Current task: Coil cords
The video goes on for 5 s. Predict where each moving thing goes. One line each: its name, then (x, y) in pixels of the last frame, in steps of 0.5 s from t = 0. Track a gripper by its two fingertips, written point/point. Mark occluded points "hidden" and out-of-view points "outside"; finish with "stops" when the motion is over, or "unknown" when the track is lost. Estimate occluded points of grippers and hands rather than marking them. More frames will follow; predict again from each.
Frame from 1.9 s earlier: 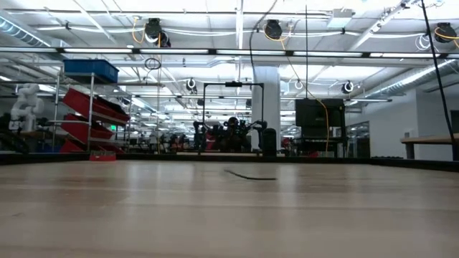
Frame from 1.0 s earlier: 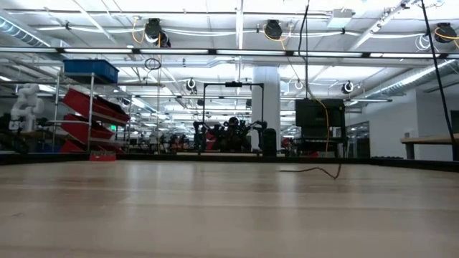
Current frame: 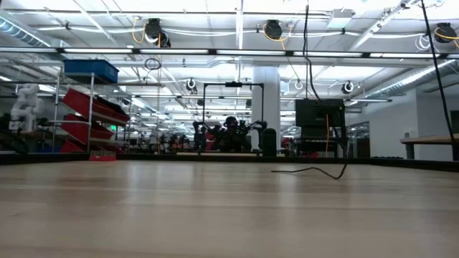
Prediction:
black cord: (321, 113) (319, 114) (318, 114) (316, 122) (231, 115) (314, 133) (316, 134) (320, 134) (322, 133) stops

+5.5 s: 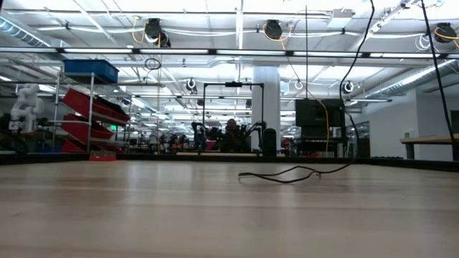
black cord: (326, 133) (326, 133) (327, 133) (326, 133) (319, 133) (313, 135) (308, 138) (321, 142) (317, 128) (292, 117) (274, 129)

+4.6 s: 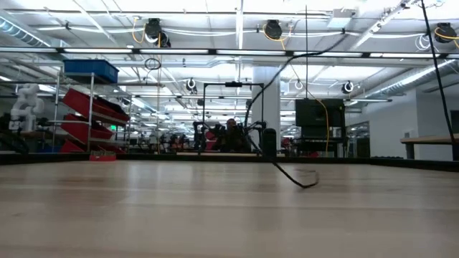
black cord: (287, 115) (278, 132) (299, 145) (323, 149) (321, 150) (334, 147) (334, 144) (335, 141) (335, 138) (334, 138) (332, 142)

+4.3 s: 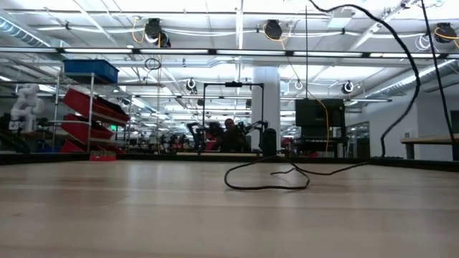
black cord: (336, 136) (333, 140) (330, 145) (327, 149) (323, 149) (319, 149) (342, 139) (306, 153) (309, 151) (313, 148) (334, 141)

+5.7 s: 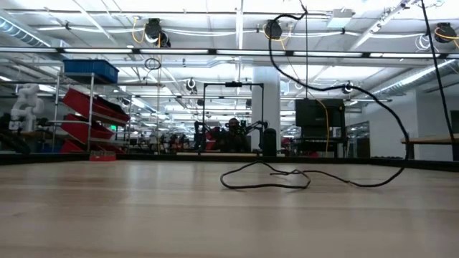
black cord: (324, 135) (301, 142) (301, 154) (273, 155) (268, 154) (275, 153) (269, 152) (264, 151) (267, 154) (266, 154) (263, 153)
right gripper: outside outside outside outside (292, 11)/(291, 5) (288, 14)/(286, 9) outside (244, 16)/(241, 7) (201, 22)/(193, 5) (162, 23)/(156, 9) (156, 14)/(154, 8)

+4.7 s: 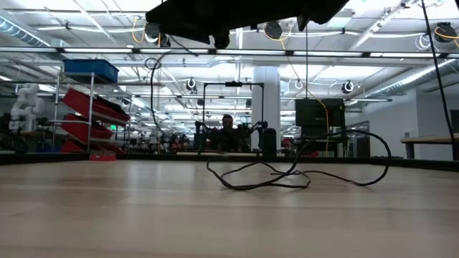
black cord: (263, 154) (264, 152) (275, 150) (288, 148) (299, 146) (296, 148) (284, 150) (279, 151) (277, 152) (272, 149) (267, 144)
right gripper: (148, 20)/(146, 14) (164, 9)/(161, 3) outside outside outside outside (211, 11)/(209, 6) (237, 18)/(235, 8) (277, 30)/(274, 11) outside outside

